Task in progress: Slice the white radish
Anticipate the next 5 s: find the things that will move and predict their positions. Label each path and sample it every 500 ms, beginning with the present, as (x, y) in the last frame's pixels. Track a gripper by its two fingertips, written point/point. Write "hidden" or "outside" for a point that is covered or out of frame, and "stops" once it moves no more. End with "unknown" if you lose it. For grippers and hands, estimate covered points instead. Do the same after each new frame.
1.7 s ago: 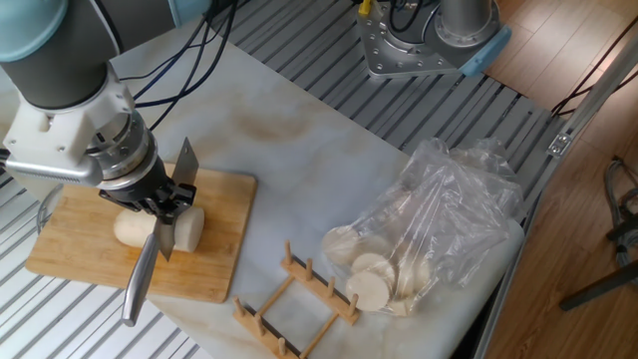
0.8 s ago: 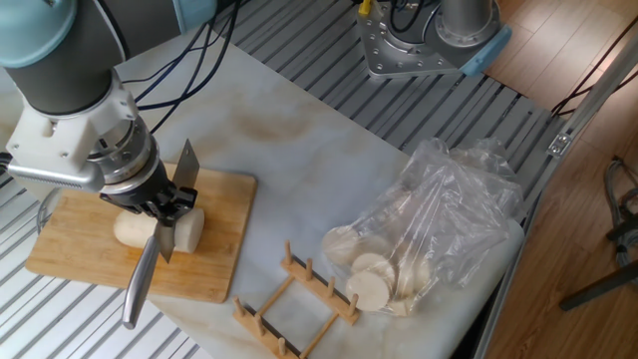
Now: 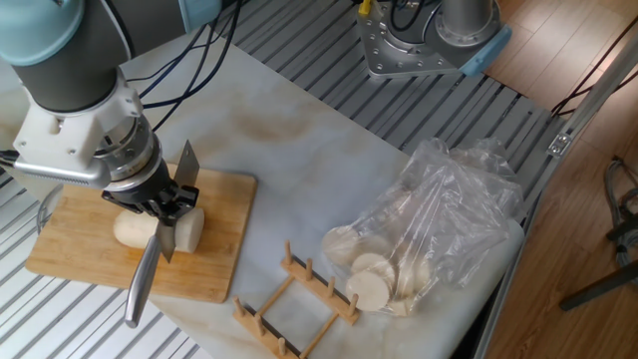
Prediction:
steel cleaver knife: (163, 227) (164, 227) (164, 227) (164, 228) (164, 229) (163, 230) (157, 236) (152, 241) (158, 239) (164, 238) (172, 240)
white radish: (159, 227) (159, 227) (159, 227) (159, 228) (158, 228) (156, 229) (150, 233) (144, 237) (152, 237) (159, 238) (167, 239)
gripper: (158, 227)/(157, 227) (158, 225)/(157, 225) (158, 225)/(157, 225) (159, 227)/(158, 227) (160, 229)/(159, 229) (160, 230)/(159, 230) (159, 230)/(158, 230) (161, 231)/(160, 231) (165, 231)/(164, 231) (177, 227)/(176, 227) (183, 231)/(183, 231)

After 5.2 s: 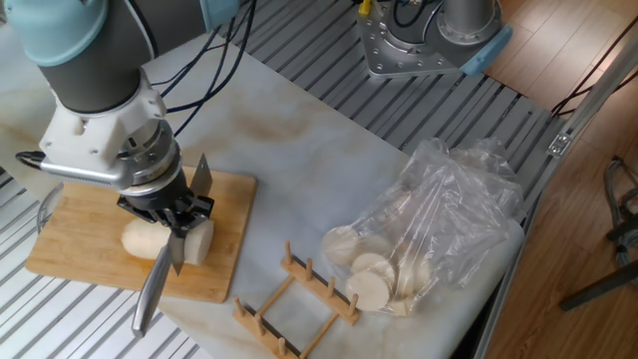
steel cleaver knife: (173, 240) (170, 237) (169, 238) (171, 241) (174, 244) (176, 243) (177, 244) (177, 245) (190, 242) (189, 240) (187, 261)
gripper: (183, 233)/(183, 232) (176, 224)/(175, 224) (179, 230)/(178, 230) (184, 233)/(183, 233) (187, 237)/(183, 237) (193, 236)/(178, 233) (201, 238)/(174, 234) (203, 237)/(170, 232) (202, 229)/(171, 224) (196, 225)/(170, 220) (201, 224)/(178, 220)

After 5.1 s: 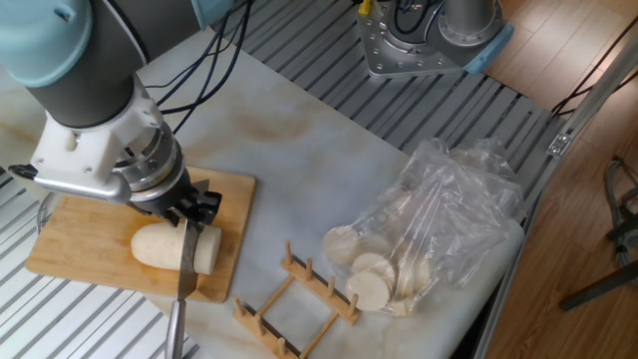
gripper: (201, 223)/(179, 219) (201, 226)/(179, 222) (192, 236)/(184, 234) (190, 233)/(189, 233) (193, 226)/(193, 225) (194, 217)/(194, 217) (197, 214)/(196, 214) (197, 219)/(196, 219) (195, 218)/(194, 218) (199, 215)/(188, 213) (207, 214)/(185, 211)

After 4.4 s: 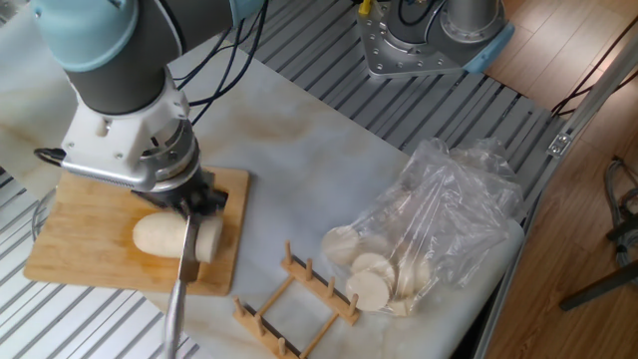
steel cleaver knife: (187, 258) (189, 258) (190, 258) (191, 258) (191, 258) (191, 258) (191, 258) (186, 254) (185, 254) (186, 248) (187, 242)
gripper: (199, 217)/(189, 215) (206, 215)/(185, 212) (207, 212)/(185, 209) (203, 215)/(182, 210) (199, 220)/(180, 215) (197, 223)/(182, 218) (198, 216)/(184, 211) (194, 211)/(193, 211) (197, 213)/(196, 213) (198, 203)/(197, 202) (197, 195)/(197, 195)

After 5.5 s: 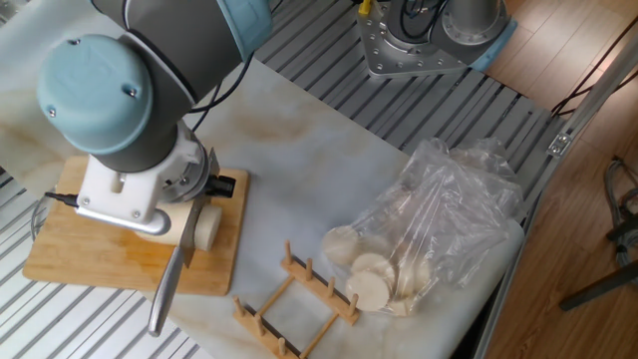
steel cleaver knife: (186, 238) (185, 241) (184, 243) (183, 245) (183, 246) (183, 247) (182, 249) (182, 250) (183, 254) stops
gripper: (200, 201)/(199, 201) (198, 210)/(197, 209) (195, 210)/(195, 210) (200, 213)/(199, 213) (195, 210)/(195, 210) (195, 212)/(194, 212) (194, 218)/(193, 218) (191, 217)/(191, 217) (195, 224)/(194, 224) stops

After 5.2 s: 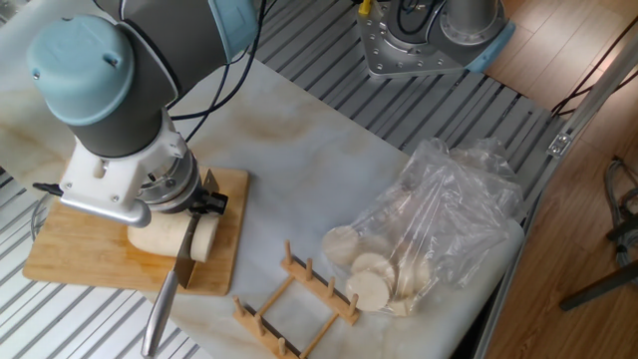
gripper: (192, 229)/(191, 228) (193, 226)/(192, 226) (195, 220)/(194, 220) (197, 215)/(196, 215) (197, 208)/(197, 207) (195, 217)/(194, 217) (194, 228)/(193, 228) (195, 214)/(195, 214) (195, 209)/(194, 209) (190, 226)/(189, 225) (188, 229)/(187, 229)

